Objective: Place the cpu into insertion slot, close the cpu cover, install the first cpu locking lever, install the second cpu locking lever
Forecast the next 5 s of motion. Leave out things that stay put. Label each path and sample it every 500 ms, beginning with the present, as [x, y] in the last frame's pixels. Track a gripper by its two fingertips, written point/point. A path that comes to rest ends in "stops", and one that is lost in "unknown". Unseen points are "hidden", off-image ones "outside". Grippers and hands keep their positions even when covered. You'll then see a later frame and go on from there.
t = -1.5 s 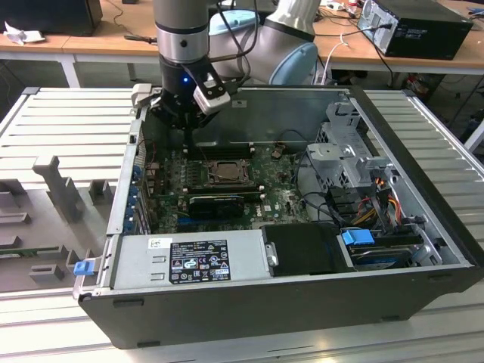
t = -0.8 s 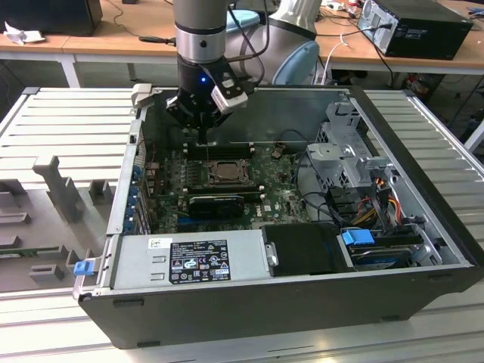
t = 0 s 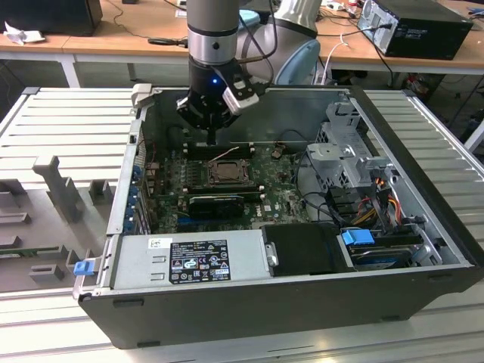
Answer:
gripper: [211, 145]/[211, 145] [215, 142]/[215, 142] [219, 145]/[219, 145] [226, 149]/[225, 149] [227, 151]/[227, 151] [232, 155]/[232, 155] [233, 156]/[233, 156] [233, 158]/[233, 158] stops

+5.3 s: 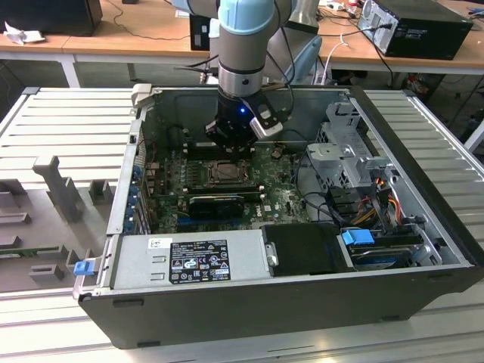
gripper: [234, 161]/[234, 161] [234, 157]/[234, 157] [234, 155]/[234, 155] [234, 156]/[234, 156] [235, 156]/[234, 156] [235, 157]/[234, 157] [235, 159]/[235, 159] [235, 155]/[235, 155] [236, 149]/[236, 149] [236, 151]/[236, 151] [237, 154]/[236, 154]

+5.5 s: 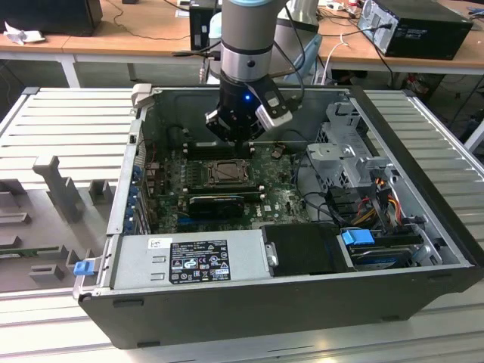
gripper: [237, 156]/[237, 156] [238, 161]/[238, 161] [239, 169]/[239, 169] [238, 173]/[238, 173] [236, 173]/[235, 173] [233, 173]/[233, 173] [229, 174]/[228, 174] [223, 179]/[222, 179] [220, 181]/[220, 181] [218, 182]/[218, 182] [215, 183]/[215, 183]

